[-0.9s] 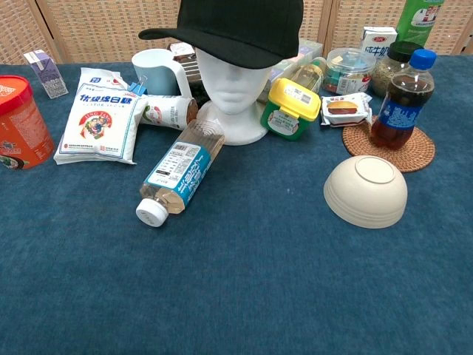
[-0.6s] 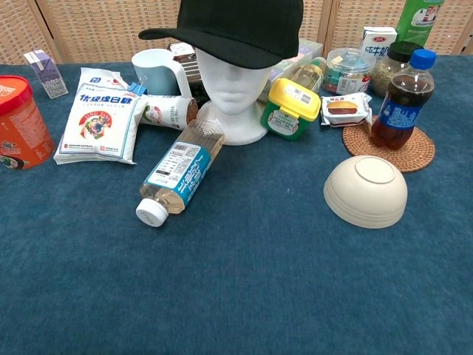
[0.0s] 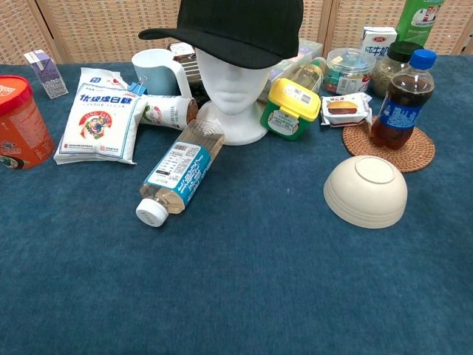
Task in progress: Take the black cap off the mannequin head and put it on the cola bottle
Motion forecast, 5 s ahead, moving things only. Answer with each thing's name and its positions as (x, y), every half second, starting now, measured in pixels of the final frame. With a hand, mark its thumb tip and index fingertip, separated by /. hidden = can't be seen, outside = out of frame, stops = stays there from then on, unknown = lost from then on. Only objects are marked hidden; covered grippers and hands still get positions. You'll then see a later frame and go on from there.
black baseball cap: (233, 27) (233, 27) (233, 27) (233, 27) (233, 27) (233, 22) (230, 15) (230, 9) (233, 4) (240, 1) (262, 0)
five-fingered robot hand: outside (383, 51)/(414, 0) (295, 87)/(318, 0) (252, 102)/(260, 0) (239, 95)/(246, 11) (244, 67)/(255, 13) (251, 38)/(259, 16) (261, 12)/(268, 7) outside outside outside

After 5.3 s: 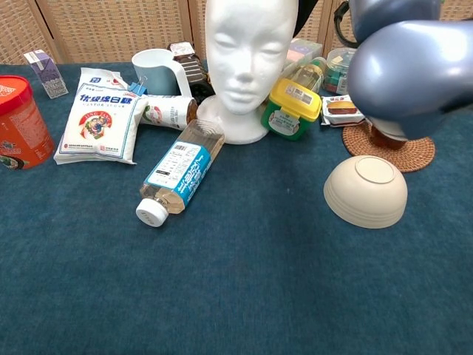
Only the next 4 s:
black baseball cap: (285, 0) (305, 0) hidden hidden (410, 8) (424, 37) (412, 67) stops

